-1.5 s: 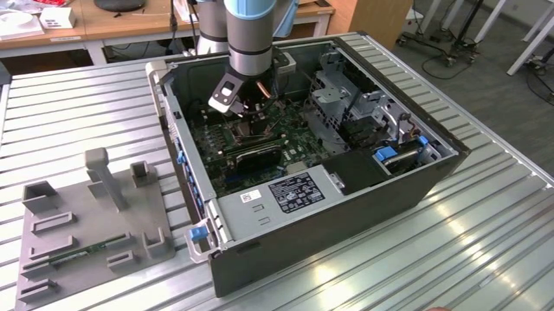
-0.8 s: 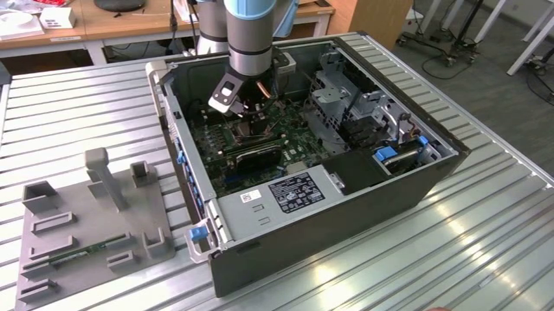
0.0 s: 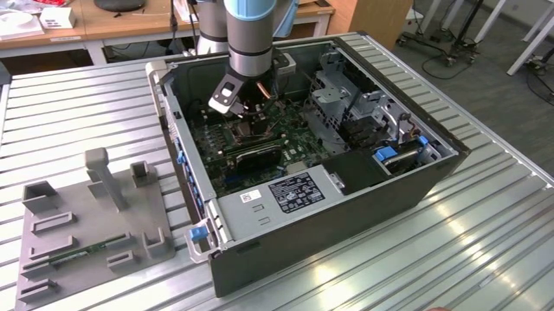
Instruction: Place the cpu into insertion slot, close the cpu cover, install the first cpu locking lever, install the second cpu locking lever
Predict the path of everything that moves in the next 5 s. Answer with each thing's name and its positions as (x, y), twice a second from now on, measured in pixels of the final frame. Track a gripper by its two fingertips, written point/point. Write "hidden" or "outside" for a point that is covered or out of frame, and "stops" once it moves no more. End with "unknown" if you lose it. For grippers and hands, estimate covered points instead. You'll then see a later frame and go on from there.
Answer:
gripper: (256, 139)/(248, 124) (256, 139)/(248, 124) (256, 138)/(248, 123) (256, 136)/(248, 121) (257, 133)/(248, 118) (257, 132)/(248, 117) (257, 132)/(248, 117) (255, 131)/(249, 120) (253, 127)/(251, 124) stops

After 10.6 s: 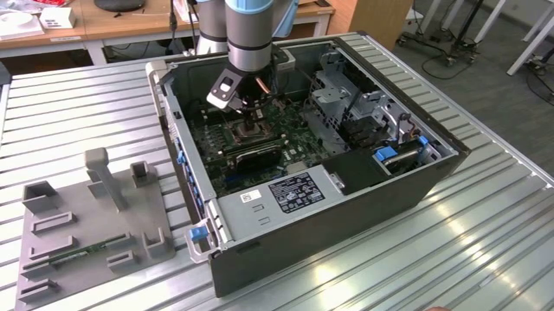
gripper: (251, 130)/(250, 130) (251, 131)/(250, 131) (250, 131)/(250, 131) (250, 131)/(250, 131) (250, 131)/(250, 131) (250, 131)/(250, 131) (251, 129)/(251, 129) (251, 127)/(251, 127) (251, 124)/(251, 124) (251, 121)/(251, 121) (251, 117)/(251, 117)

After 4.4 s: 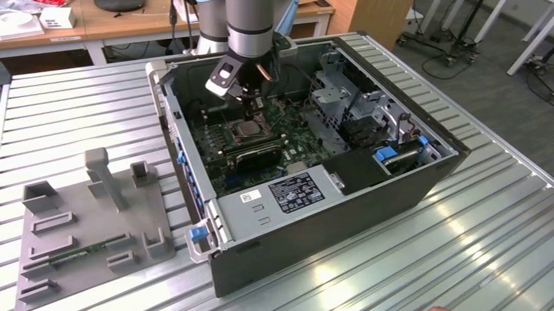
gripper: (251, 122)/(251, 121) (251, 118)/(251, 118) (251, 115)/(251, 115) (251, 113)/(251, 113) (251, 111)/(251, 111) stops

